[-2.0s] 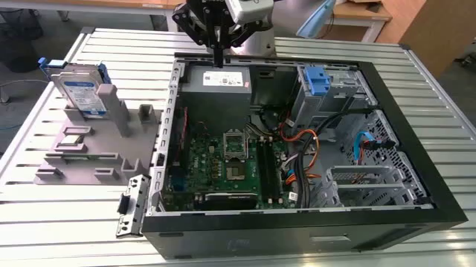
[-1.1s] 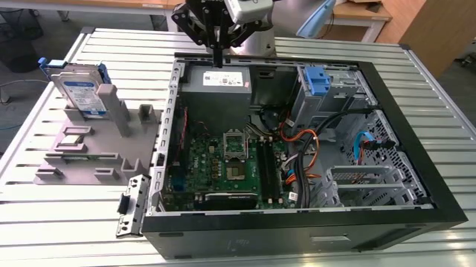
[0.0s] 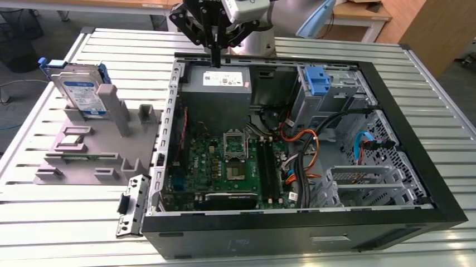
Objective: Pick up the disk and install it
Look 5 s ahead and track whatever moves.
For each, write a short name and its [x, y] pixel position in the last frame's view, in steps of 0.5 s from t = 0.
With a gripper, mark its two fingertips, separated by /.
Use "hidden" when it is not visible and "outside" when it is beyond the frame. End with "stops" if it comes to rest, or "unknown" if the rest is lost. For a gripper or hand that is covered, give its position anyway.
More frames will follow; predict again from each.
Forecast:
gripper: [218, 66]/[217, 66] [217, 66]/[217, 66] [215, 66]/[215, 66] [213, 66]/[213, 66] [208, 66]/[208, 66] [205, 66]/[205, 66] stops

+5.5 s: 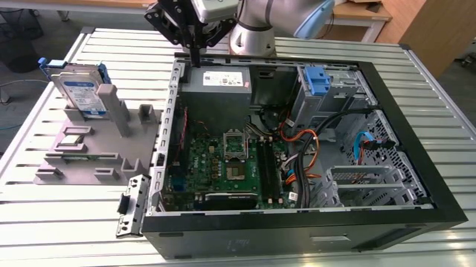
gripper: [198, 66]/[198, 66] [196, 66]/[196, 66] [196, 66]/[196, 66] [196, 66]/[196, 66] [193, 66]/[193, 66] [187, 66]/[187, 66] [182, 66]/[182, 66] [180, 66]/[180, 66] stops

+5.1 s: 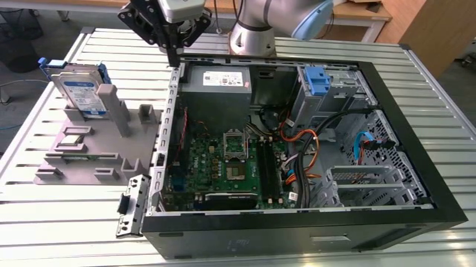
gripper: [177, 66]/[177, 66] [176, 66]/[176, 66] [175, 66]/[175, 66] [172, 66]/[172, 66] [169, 66]/[169, 66] [165, 67]/[165, 67] [162, 67]/[162, 67] stops

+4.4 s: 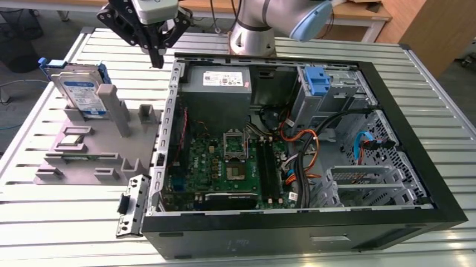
gripper: [160, 67]/[160, 67] [159, 67]/[159, 67] [157, 67]/[157, 67] [153, 67]/[153, 67] [148, 67]/[148, 67] [143, 67]/[143, 67] [136, 67]/[136, 67] [132, 67]/[132, 67] [132, 67]/[132, 67] [131, 67]/[131, 67] [128, 67]/[128, 67]

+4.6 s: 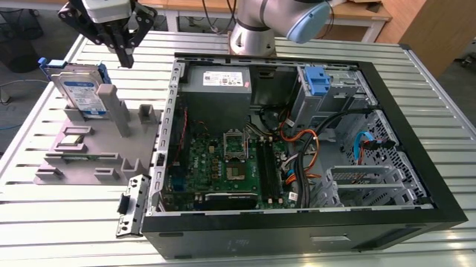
gripper: [130, 67]/[130, 67] [128, 67]/[127, 67] [125, 67]/[125, 67] [124, 67]/[124, 67] [123, 67]/[123, 67] [122, 67]/[122, 67] [122, 67]/[122, 67] [121, 67]/[121, 67] [118, 67]/[118, 67] [113, 67]/[113, 67] [107, 67]/[107, 67]

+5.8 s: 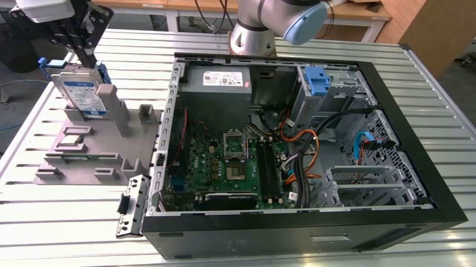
gripper: [94, 68]/[94, 68] [83, 68]/[82, 68] [77, 69]/[76, 69] [73, 71]/[73, 71] [68, 73]/[68, 73] [67, 72]/[66, 72] [67, 71]/[66, 71] [67, 70]/[67, 70] [67, 68]/[67, 68] stops

